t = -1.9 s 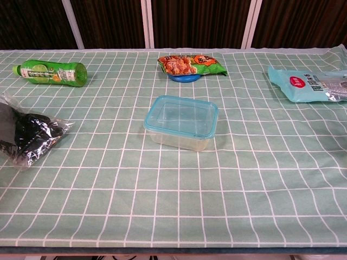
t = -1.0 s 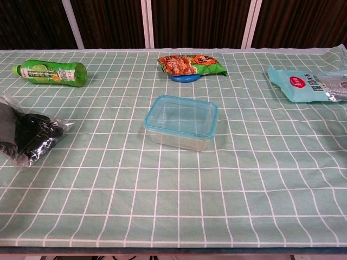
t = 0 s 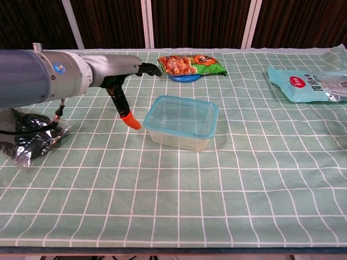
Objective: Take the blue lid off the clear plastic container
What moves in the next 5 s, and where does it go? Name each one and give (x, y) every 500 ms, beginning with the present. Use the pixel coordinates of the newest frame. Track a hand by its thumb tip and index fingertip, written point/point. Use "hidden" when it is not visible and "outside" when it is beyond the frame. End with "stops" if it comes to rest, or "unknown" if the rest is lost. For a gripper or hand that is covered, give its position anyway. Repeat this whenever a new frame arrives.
clear plastic container: (181, 126) (181, 126) (188, 126) (207, 130) (214, 140) (218, 147) (222, 153) (224, 156) (224, 154) (223, 152) (222, 152)
blue plastic lid: (182, 116) (182, 116) (189, 116) (209, 121) (216, 130) (220, 137) (224, 143) (227, 146) (226, 145) stops
left robot hand: (139, 128)/(160, 75) (171, 140)/(192, 91) (185, 145)/(206, 100) (201, 149)/(229, 107) (203, 159)/(240, 117) (206, 167)/(244, 124) (211, 172)/(249, 130) (214, 175)/(252, 133) (213, 174)/(251, 131) (212, 172)/(250, 129) (211, 172)/(249, 129)
right robot hand: outside outside outside outside (312, 160)/(298, 85) (263, 174)/(254, 99) (249, 175)/(243, 101) (240, 175)/(238, 102) (240, 172)/(240, 100) (243, 172)/(243, 101) (244, 173)/(243, 102)

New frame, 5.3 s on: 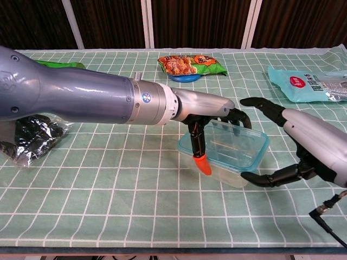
clear plastic container: (222, 154) (221, 154) (224, 157) (222, 156) (221, 154) (221, 148) (224, 143) (221, 139) (215, 134) stops
blue plastic lid: (224, 145) (222, 139) (226, 143) (223, 142) (221, 139) (226, 134) (231, 131) (248, 131) (275, 131) (284, 113) (279, 126)
left robot hand: (209, 174)/(250, 132) (208, 173)/(249, 131) (213, 176)/(252, 133) (209, 176)/(249, 131) (205, 174)/(247, 125) (200, 165)/(246, 116) (198, 161)/(245, 113) (173, 142)/(219, 89) (133, 108)/(177, 48) (92, 91)/(133, 24) (9, 103)/(48, 28)
right robot hand: (241, 174)/(240, 101) (231, 162)/(234, 89) (231, 164)/(231, 94) (231, 161)/(230, 103) (233, 152)/(233, 107) (237, 148)/(242, 130) (237, 149)/(247, 145) (242, 131)/(256, 130) (252, 101)/(272, 105) (292, 82)/(303, 39) outside

